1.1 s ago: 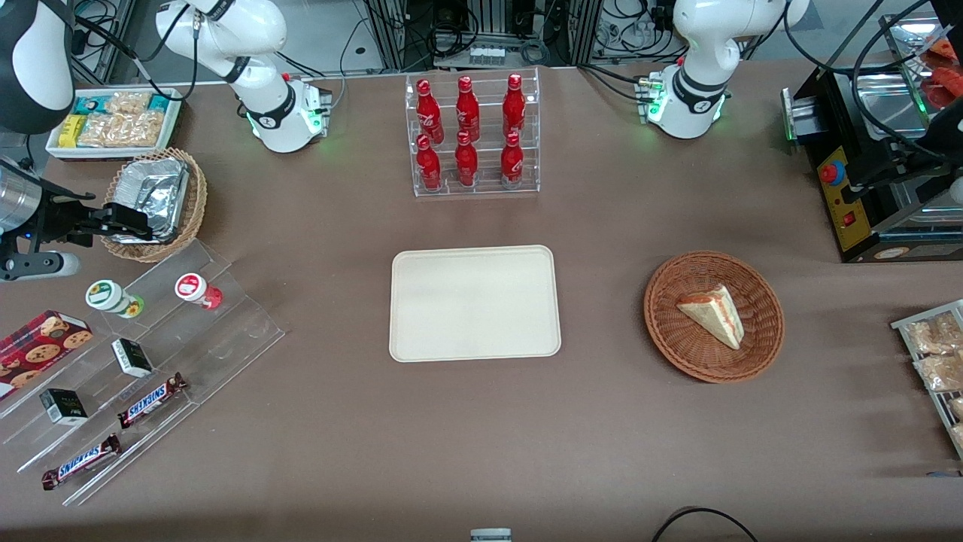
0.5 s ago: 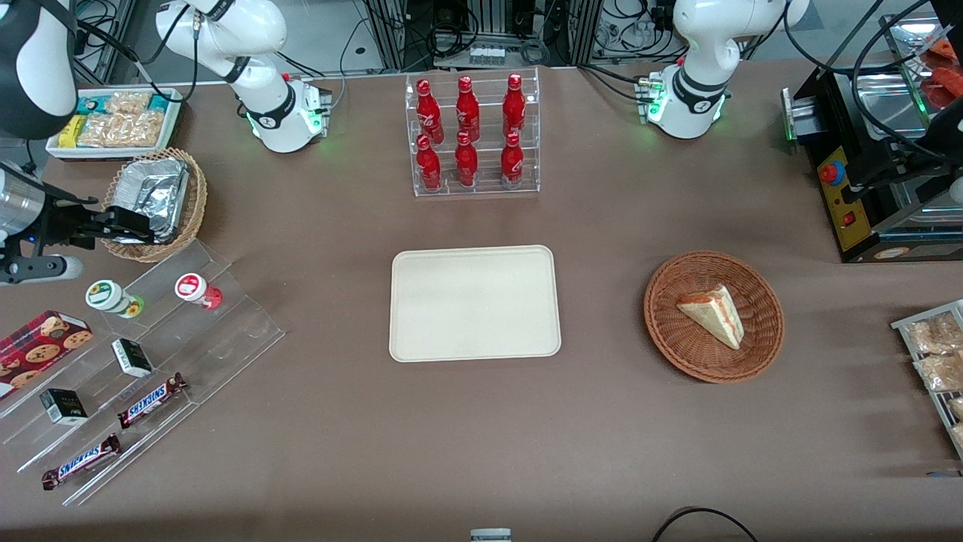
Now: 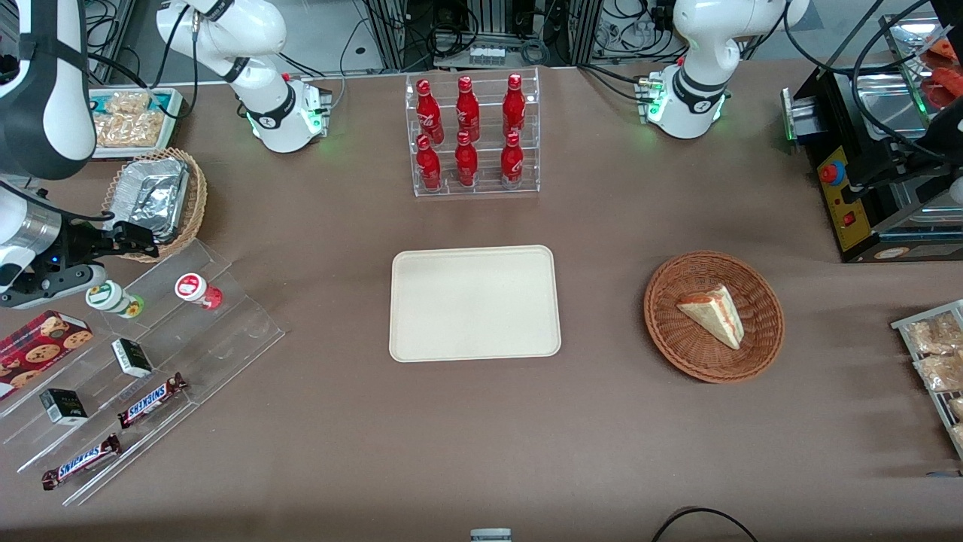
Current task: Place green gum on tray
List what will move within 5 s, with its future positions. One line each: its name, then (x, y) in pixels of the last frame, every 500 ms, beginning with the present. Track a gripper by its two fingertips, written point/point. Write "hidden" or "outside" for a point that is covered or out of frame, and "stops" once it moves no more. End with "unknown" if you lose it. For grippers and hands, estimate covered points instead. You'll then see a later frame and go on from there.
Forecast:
green and white gum bottle: (114, 298) (114, 298) (114, 298) (114, 298) (114, 298) (114, 298) (114, 299) (115, 302) (139, 301) (218, 296) (308, 288)
gripper: (106, 270)/(155, 254) (89, 287)/(133, 257) (79, 301)/(119, 267) (79, 312)/(120, 279) (84, 316)/(124, 284) (85, 318)/(124, 286) (87, 314)/(122, 286) (95, 309)/(119, 289) (106, 309)/(131, 287) (202, 300)/(229, 283) (297, 289)/(324, 278)

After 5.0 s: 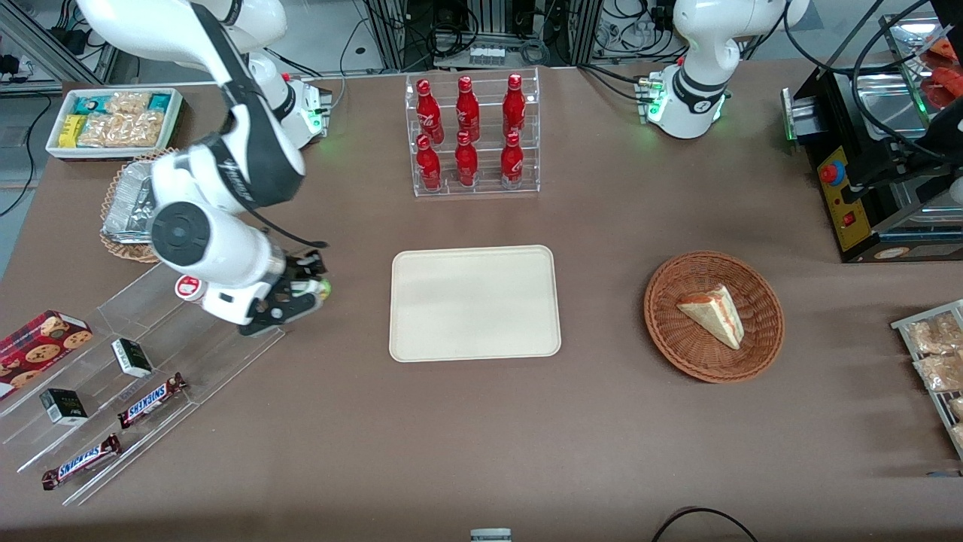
green and white gum bottle: (308, 288) hidden hidden hidden hidden hidden hidden hidden (466, 304) stops
gripper: (290, 289)/(317, 277) (365, 295)/(392, 288) (429, 299)/(455, 296) (450, 304)/(475, 302) (453, 303)/(477, 300) (446, 304)/(479, 300) (442, 306)/(481, 301) (447, 304)/(487, 299) (411, 295)/(456, 287) (332, 314)/(379, 300) (255, 333)/(304, 324)

